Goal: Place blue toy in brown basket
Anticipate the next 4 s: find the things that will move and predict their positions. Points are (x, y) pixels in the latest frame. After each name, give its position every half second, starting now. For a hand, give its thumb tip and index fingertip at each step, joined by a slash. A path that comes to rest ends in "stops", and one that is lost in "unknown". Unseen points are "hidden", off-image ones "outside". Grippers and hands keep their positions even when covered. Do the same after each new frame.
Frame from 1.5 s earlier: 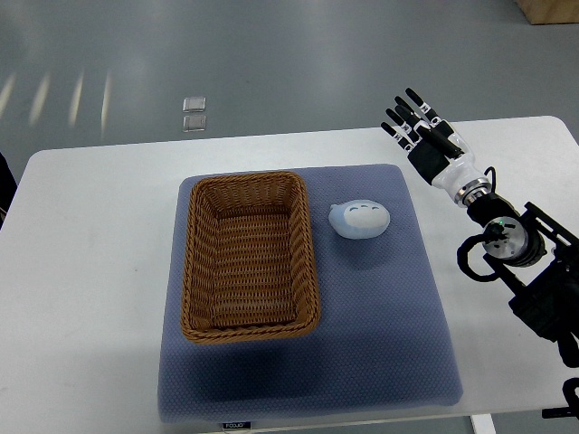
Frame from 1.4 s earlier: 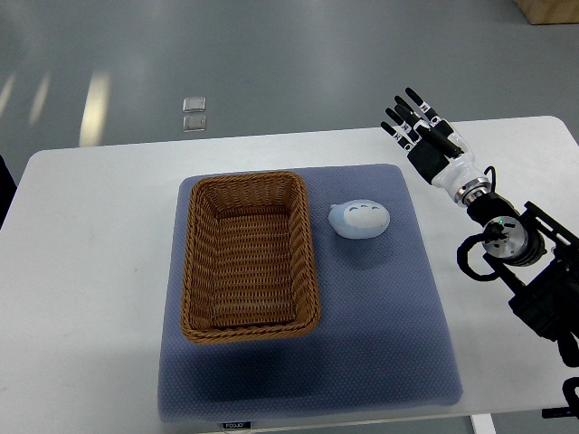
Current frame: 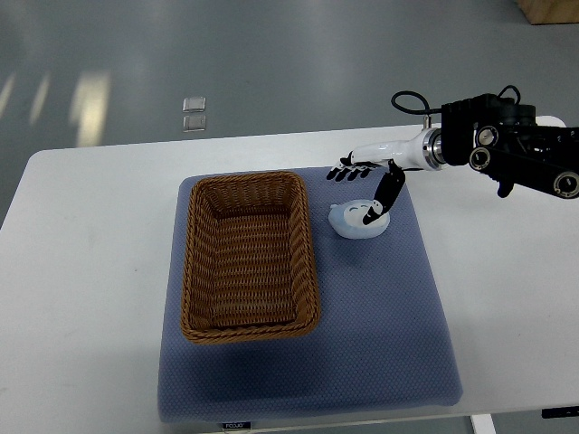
pale blue plush toy: (359, 219) (358, 220) (361, 203) (324, 175) (258, 188) (248, 218) (238, 247) stops
black and white robot hand: (365, 222)/(328, 177) (364, 240)/(332, 195) (365, 218)/(348, 181) (325, 182)/(317, 144) (260, 189)/(247, 147) (250, 201)/(228, 157) (241, 212)/(210, 165) (328, 47)/(311, 14) (392, 123)/(377, 82)

